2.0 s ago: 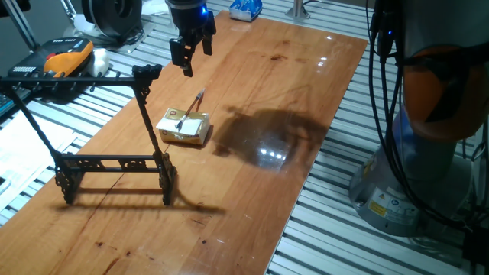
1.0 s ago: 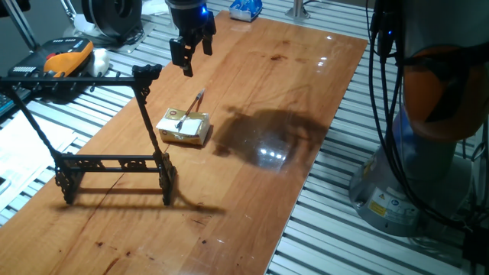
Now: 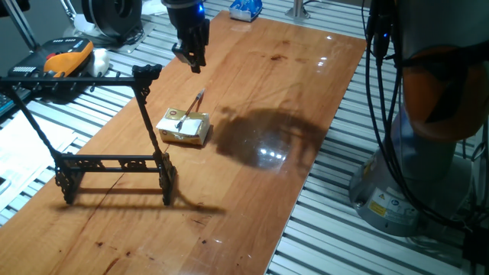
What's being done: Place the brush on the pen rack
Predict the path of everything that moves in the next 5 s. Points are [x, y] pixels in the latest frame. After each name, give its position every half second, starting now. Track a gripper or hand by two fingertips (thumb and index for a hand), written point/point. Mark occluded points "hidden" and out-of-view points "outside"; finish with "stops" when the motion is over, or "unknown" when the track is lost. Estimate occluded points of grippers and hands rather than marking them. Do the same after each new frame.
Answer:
gripper: [196, 71]/[202, 65] [198, 69]/[198, 69] [196, 72]/[196, 72] [194, 75]/[194, 75] [192, 78]/[192, 78] [190, 78]/[190, 78] [190, 78]/[190, 78] [191, 82]/[191, 82] [192, 86]/[192, 86] [192, 89]/[192, 89] [194, 93]/[194, 93]

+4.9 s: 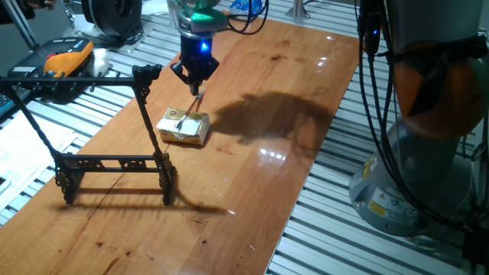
gripper: [194, 93]/[194, 93] [195, 95]/[195, 95] [199, 97]/[199, 97] [202, 98]/[202, 98] [205, 100]/[205, 100] stops

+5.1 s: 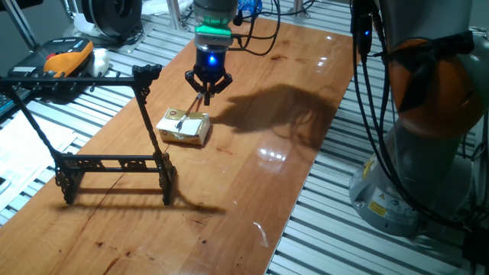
gripper: [206, 103]/[206, 103] [206, 104]/[206, 104] [205, 106]/[205, 106] [205, 106]/[205, 106] [205, 106]/[205, 106] [204, 106]/[204, 106] [204, 106]/[204, 106] [203, 101]/[203, 101] [197, 97]/[197, 97] [193, 95]/[193, 95] [195, 93]/[195, 93]

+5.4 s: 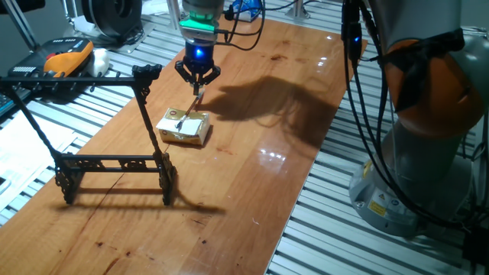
gripper: [196, 93]/[196, 93] [190, 94]/[199, 96] [187, 96]/[199, 100] [187, 98]/[197, 101] [183, 98]/[199, 102] [185, 99]/[196, 101] [187, 103]/[197, 105] [185, 103]/[200, 105] [184, 104]/[200, 107] [184, 106]/[199, 109] [188, 107]/[198, 109]

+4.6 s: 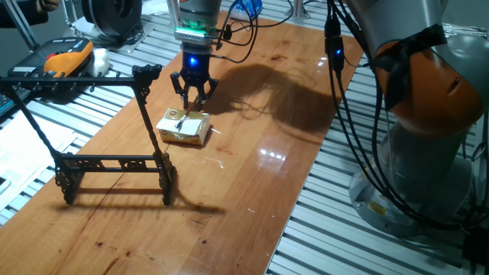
brown-handled calligraphy brush: [190, 108] [190, 109] [190, 109] [189, 108] [189, 100] [186, 88] [180, 82] [177, 82] stops
gripper: [185, 107]/[199, 110] [189, 107]/[198, 109] [191, 107]/[195, 108] [191, 107]/[193, 107] [191, 99]/[193, 100] [186, 89]/[188, 90] [179, 85]/[182, 85] [177, 82]/[180, 82] stops

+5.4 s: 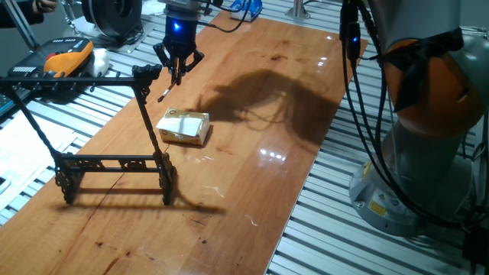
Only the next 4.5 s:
brown-handled calligraphy brush: [173, 84] [174, 82] [173, 80] [162, 73] [151, 66] [145, 65] [140, 64] [134, 64] [134, 65] [134, 70]
human hand: [52, 1]/[57, 3] [55, 2]/[60, 5] [56, 2]/[60, 5] [50, 1]/[54, 4] [45, 1]/[49, 3] [41, 1]/[45, 3] [37, 1]/[41, 3] stops
gripper: [175, 82]/[177, 83] [174, 82]/[177, 83] [174, 82]/[176, 83] [166, 76]/[169, 77] [154, 68]/[156, 69] [149, 63]/[152, 64] [142, 65]/[145, 66] [139, 65]/[142, 66] [139, 66]/[142, 67] [140, 70]/[143, 70]

